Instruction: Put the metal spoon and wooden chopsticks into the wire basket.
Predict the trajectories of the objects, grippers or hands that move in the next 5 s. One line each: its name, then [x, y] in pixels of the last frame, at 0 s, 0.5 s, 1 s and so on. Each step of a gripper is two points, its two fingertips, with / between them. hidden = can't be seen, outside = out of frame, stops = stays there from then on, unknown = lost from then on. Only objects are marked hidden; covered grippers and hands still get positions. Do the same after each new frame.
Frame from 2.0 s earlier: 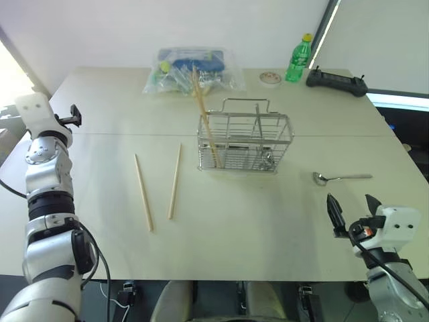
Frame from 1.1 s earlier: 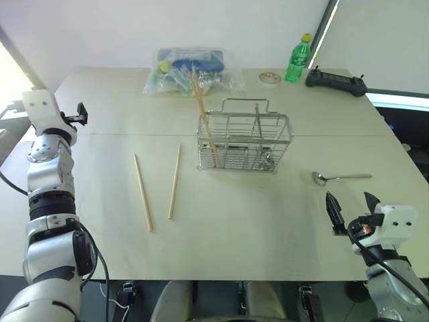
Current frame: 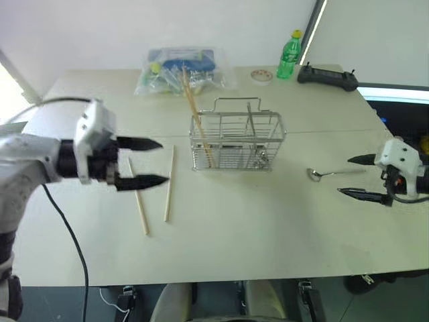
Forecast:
metal spoon: [338, 176] [338, 176] [338, 176] [335, 173] [333, 172] [334, 174] [334, 174] [334, 172] [305, 129] [269, 75] [260, 82]
left gripper: [163, 146]/[170, 178] [182, 167]/[187, 202] [186, 178]/[188, 216] [186, 172]/[189, 209] [186, 159]/[190, 196] [182, 156]/[188, 193] [182, 150]/[189, 186] [182, 145]/[190, 181] [184, 134]/[193, 169] [187, 121]/[197, 155] [187, 117]/[197, 150]
right gripper: [337, 189]/[347, 160] [328, 189]/[334, 163] [326, 182]/[330, 166] [326, 174]/[328, 168] [325, 172]/[328, 162] [322, 174]/[324, 164] [320, 175]/[324, 166] [324, 172]/[325, 169] [297, 131]/[299, 128] [264, 81]/[267, 77] [256, 76]/[268, 66]

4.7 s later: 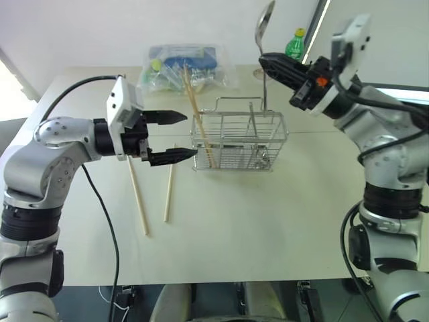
metal spoon: [263, 54] [258, 101] [255, 130] [257, 130] [259, 130] stops
wooden chopstick: [139, 195] [139, 195] [139, 195] [139, 195] [139, 195] [141, 193] [144, 191] [152, 184] [160, 122] [168, 46] [211, 69]
wooden chopstick: [172, 182] [172, 182] [172, 182] [172, 182] [172, 182] [174, 181] [175, 180] [175, 180] [184, 179] [196, 177] [196, 177]
left gripper: [188, 118]/[198, 152] [186, 116]/[197, 149] [175, 119]/[189, 147] [149, 130]/[169, 146] [123, 141]/[149, 144] [122, 155]/[148, 154] [132, 159]/[142, 159] [139, 154]/[145, 154] [144, 85]/[149, 85] [147, 0]/[153, 0] [206, 17]/[211, 19]
right gripper: [259, 60]/[262, 55] [255, 87]/[271, 74] [253, 112]/[277, 92] [255, 134]/[277, 111] [256, 157]/[277, 129] [257, 166]/[278, 137] [257, 168]/[278, 140] [257, 168]/[279, 141] [259, 169]/[281, 142] [261, 170]/[283, 144] [266, 167]/[290, 143]

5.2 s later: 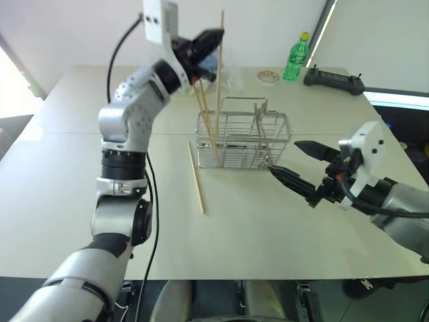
wooden chopstick: [219, 76] [219, 113] [211, 116] stops
wooden chopstick: [196, 177] [196, 177] [196, 177] [196, 177] [196, 177] [196, 177] [196, 177] [196, 177] [197, 177] [183, 177] [183, 177]
left gripper: [220, 29]/[225, 31] [221, 51]/[238, 57] [148, 75]/[173, 78] [126, 117]/[155, 117] [136, 141]/[163, 141] [155, 152]/[179, 151] [169, 150]/[191, 149] [174, 147]/[194, 147] [182, 146]/[195, 146] [183, 147]/[189, 147] [182, 146]/[187, 146]
right gripper: [268, 166]/[294, 143] [270, 162]/[297, 138] [264, 166]/[289, 142] [256, 168]/[279, 144] [255, 167]/[279, 147] [253, 164]/[278, 145] [254, 164]/[280, 146] [255, 164]/[282, 147] [258, 157]/[286, 140] [261, 152]/[290, 137] [261, 153]/[290, 137]

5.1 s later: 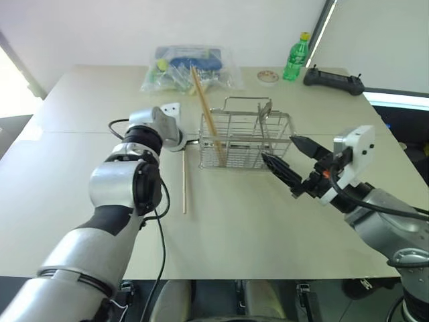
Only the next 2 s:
wooden chopstick: [184, 176] [193, 135] [211, 88] [222, 83] [232, 117]
left gripper: [182, 146]/[186, 146] [191, 95]/[196, 95] [214, 36]/[219, 36] [227, 6]/[236, 10] [212, 38]/[243, 49]
right gripper: [261, 154]/[290, 138] [267, 157]/[295, 140] [274, 159]/[302, 143] [279, 162]/[307, 145] [284, 162]/[313, 144]

